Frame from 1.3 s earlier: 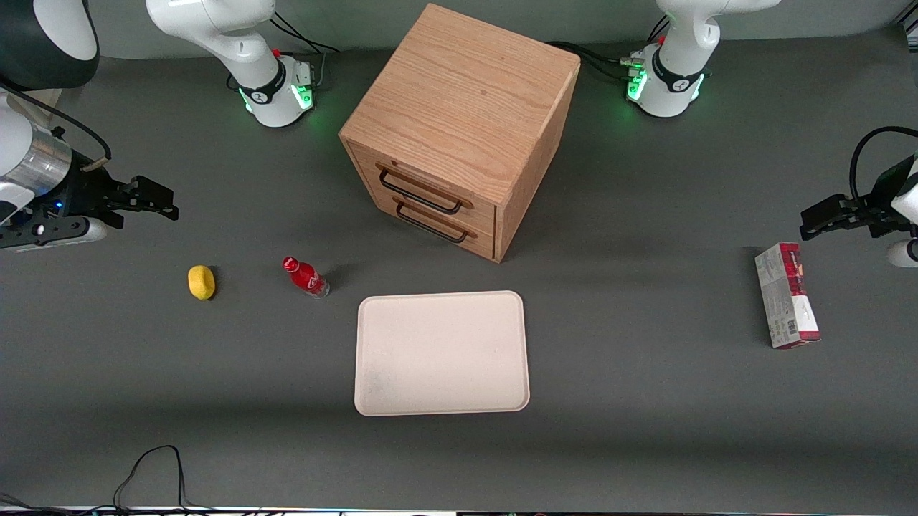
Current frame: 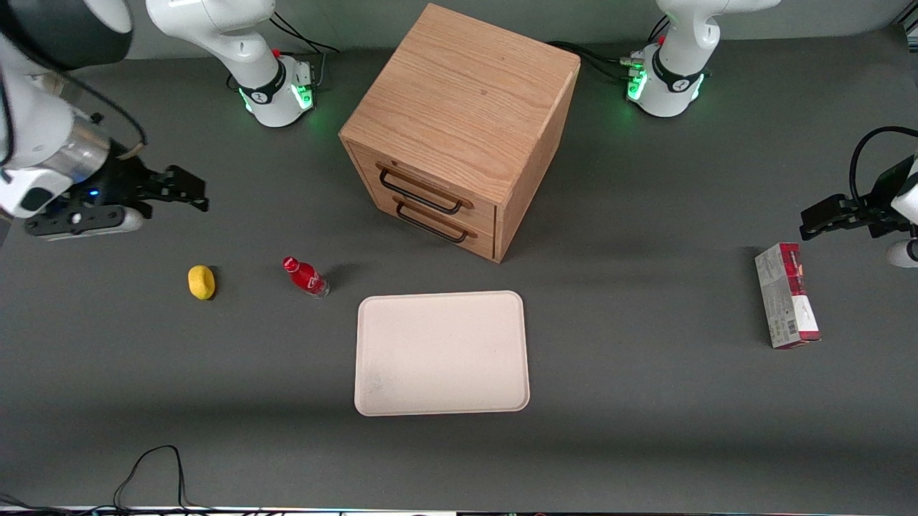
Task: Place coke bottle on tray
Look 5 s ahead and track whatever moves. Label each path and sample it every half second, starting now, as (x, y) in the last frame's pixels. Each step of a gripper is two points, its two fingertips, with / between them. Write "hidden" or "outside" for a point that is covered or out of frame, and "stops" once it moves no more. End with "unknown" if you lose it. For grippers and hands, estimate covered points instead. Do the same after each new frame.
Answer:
red coke bottle: (307, 278) (307, 278) (307, 278) (307, 278) (307, 278) (307, 278) (307, 278) (293, 275) (259, 260) (227, 243) (279, 300)
gripper: (153, 214)/(205, 207) (190, 204)/(243, 199) (204, 211)/(255, 207) (245, 246)/(289, 244) (270, 264)/(310, 262) (271, 266)/(311, 264) (284, 267)/(303, 266) (280, 268)/(294, 268) (210, 234)/(228, 234) (187, 222)/(206, 222) (256, 293)/(272, 296)

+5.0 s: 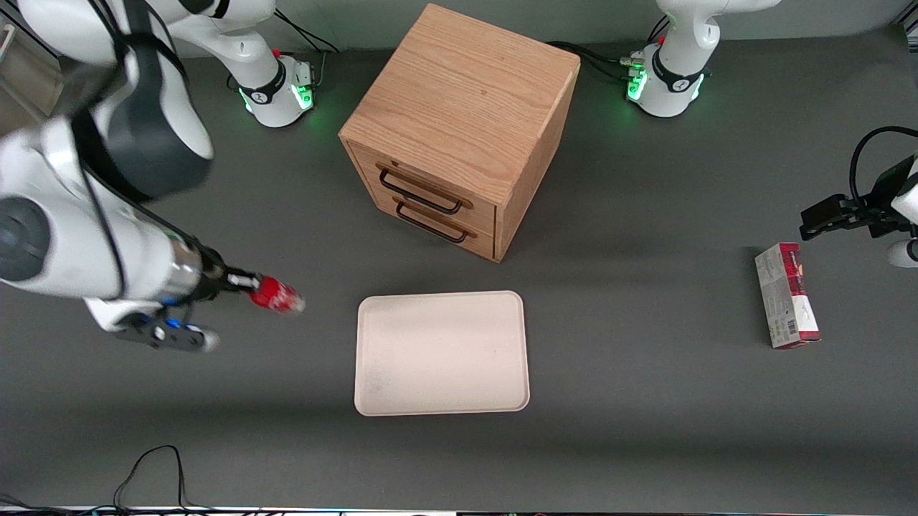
red coke bottle: (273, 294) (331, 351) (351, 368) (363, 371) stops
gripper: (247, 285)/(264, 288) (315, 346)/(329, 352) (332, 355)/(345, 361) (343, 356)/(356, 363) (346, 359)/(359, 366) (340, 358)/(367, 372) (330, 351)/(369, 370) (237, 311)/(284, 317) (180, 239)/(229, 231) (150, 196)/(199, 185) (147, 197)/(197, 185)

